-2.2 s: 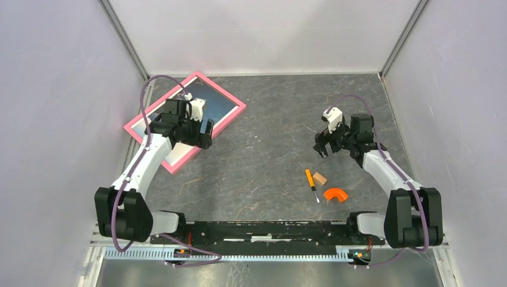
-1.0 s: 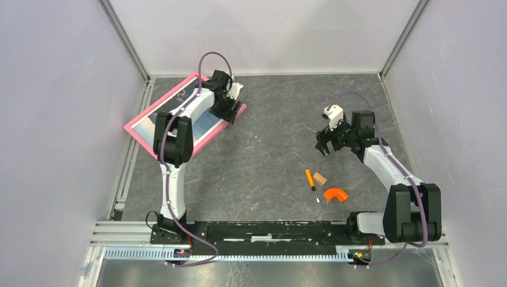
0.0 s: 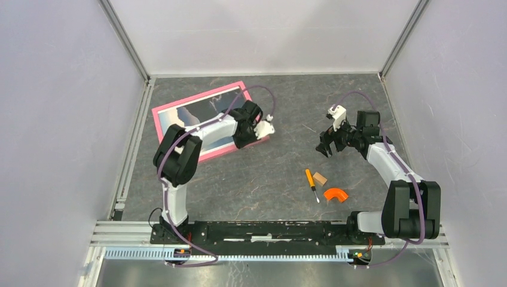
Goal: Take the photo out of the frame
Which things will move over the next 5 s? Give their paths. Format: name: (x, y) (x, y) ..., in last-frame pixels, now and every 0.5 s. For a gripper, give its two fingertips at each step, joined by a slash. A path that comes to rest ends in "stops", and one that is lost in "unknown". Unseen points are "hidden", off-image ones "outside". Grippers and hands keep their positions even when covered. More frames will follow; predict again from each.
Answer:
pink picture frame: (208, 124) (215, 135) (215, 140) (215, 140) (216, 140) (228, 137) (242, 132) (252, 131) (257, 132) stops
robot's left gripper: (241, 143)/(242, 147) (227, 170)/(225, 174) (195, 144)/(200, 163) (170, 169)/(181, 184) (172, 168)/(184, 179) (177, 150)/(189, 159) (195, 128)/(206, 139) (203, 127)/(213, 138) (210, 127)/(221, 138) (256, 157)/(259, 175) (260, 165)/(261, 181)
robot's right gripper: (316, 147)/(330, 134) (313, 145)/(326, 132) (280, 110)/(290, 94) (253, 117)/(263, 103) (258, 128)/(266, 116) (276, 152)/(283, 140) (287, 171)/(292, 157) (292, 182)/(295, 167) (291, 155)/(299, 142) (299, 142)/(310, 135) (297, 145)/(308, 139)

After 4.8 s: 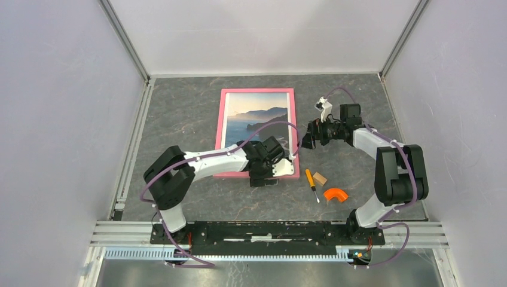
pink picture frame: (257, 132) (257, 132) (258, 132) (257, 130) (255, 130) (253, 130) (251, 129) (251, 108) (251, 85) (246, 80) (232, 107)
robot's left gripper: (257, 165)/(259, 183) (261, 171)/(261, 176) (264, 170)/(265, 171) (264, 166)/(264, 168) (262, 168)/(262, 169) (262, 169)/(262, 170) (258, 153)/(262, 171) (218, 114)/(235, 128) (191, 110)/(210, 111) (179, 108)/(195, 103) (167, 110)/(183, 102)
robot's right gripper: (298, 144)/(309, 137) (296, 146)/(307, 141) (295, 148)/(304, 148) (289, 146)/(294, 150) (284, 146)/(286, 154) (280, 148)/(281, 156) (280, 150)/(280, 152) (279, 129)/(280, 130) (282, 99)/(285, 98) (287, 97)/(290, 93) (279, 127)/(280, 122)

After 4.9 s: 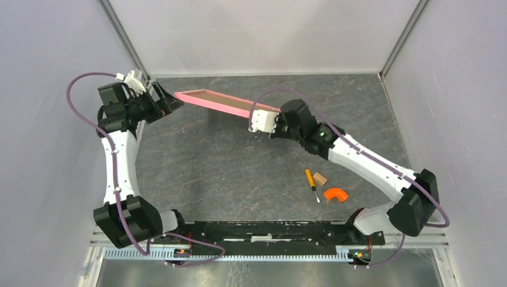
pink picture frame: (230, 104) (246, 129) stops
orange-handled screwdriver: (312, 184) (312, 184) (312, 184) (312, 184) (312, 184) (312, 184) (312, 184) (314, 185) (317, 183) (307, 170) (266, 143)
robot's left gripper: (168, 110)/(183, 102) (168, 110)/(183, 103) (172, 120)/(187, 113) (171, 121)/(187, 115) (171, 123)/(188, 118) (175, 122)/(195, 123) (175, 126)/(196, 126) (175, 124)/(196, 125) (175, 124)/(196, 125) (184, 120)/(203, 124) (232, 128)/(243, 136)
robot's right gripper: (280, 123)/(282, 118) (284, 148)/(284, 143) (286, 157)/(285, 149) (285, 166)/(281, 146) (291, 161)/(291, 139) (298, 163)/(304, 150) (304, 178)/(307, 172) (311, 188)/(315, 178) (311, 183)/(315, 175) (307, 174)/(307, 172) (264, 142)/(264, 140)

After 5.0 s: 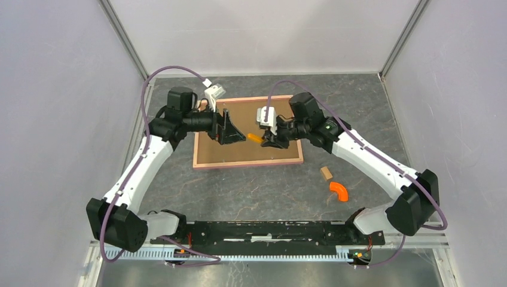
orange-handled screwdriver: (262, 141) (260, 141) (257, 140) (261, 145) (259, 147) (256, 148) (254, 147) (253, 146) (240, 138) (226, 129) (206, 125)
robot's left gripper: (234, 129)/(245, 137) (249, 137)/(255, 139) (254, 138)/(256, 138) (253, 141)/(255, 141) (253, 143)/(257, 143) (256, 144)/(260, 144) (251, 146)/(255, 146) (250, 146)/(254, 146) (252, 147)/(253, 147) (227, 130)/(230, 131) (197, 126)/(200, 128)
robot's right gripper: (261, 142)/(262, 140) (256, 143)/(256, 140) (255, 142)/(256, 138) (266, 148)/(267, 141) (263, 151)/(263, 151) (261, 152)/(261, 152) (262, 147)/(262, 147) (261, 149)/(261, 149) (262, 150)/(262, 149) (266, 160)/(268, 140) (261, 167)/(262, 150)

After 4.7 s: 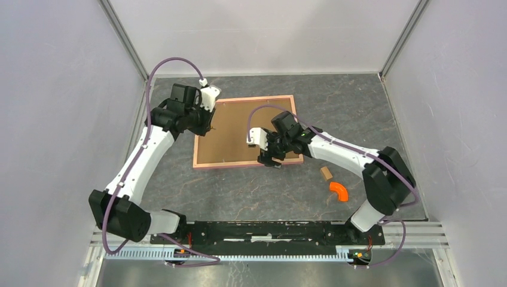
robot's left gripper: (207, 126)/(210, 128) (196, 124)/(199, 126) (198, 116)/(201, 118) (200, 117)/(202, 119) (199, 119)/(202, 121) (199, 120)/(201, 123) (200, 124)/(202, 126) (200, 125)/(203, 127) (202, 124)/(205, 126) (204, 121)/(206, 123) (207, 118)/(210, 119)
robot's right gripper: (265, 165)/(266, 147) (258, 168)/(258, 151) (259, 169)/(260, 154) (260, 164)/(260, 160) stops

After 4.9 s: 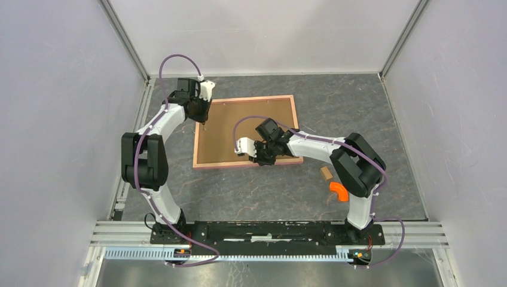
pink picture frame: (247, 132) (251, 138) (255, 143) (256, 144) stops
orange-handled screwdriver: (203, 121) (206, 128) (211, 134) (219, 137) (227, 140) (230, 144) (231, 147) (231, 147) (223, 129) (221, 121) (223, 119)
robot's left gripper: (206, 118)/(208, 119) (209, 125)/(212, 125) (210, 131)/(213, 132) (221, 133)/(223, 133) (225, 131)/(226, 132) (228, 139)/(233, 142) (231, 150)/(236, 152) (233, 148)/(234, 149) (219, 125)/(221, 126) (223, 121)/(225, 122) (223, 118)/(225, 119)
robot's right gripper: (259, 164)/(259, 161) (259, 164)/(259, 161) (278, 174)/(277, 171) (252, 139)/(255, 121) (231, 151)/(231, 142) (236, 152)/(236, 152) (238, 152)/(238, 152) (238, 152)/(237, 149) (263, 160)/(264, 145) (271, 167)/(272, 154) (272, 171)/(272, 157)

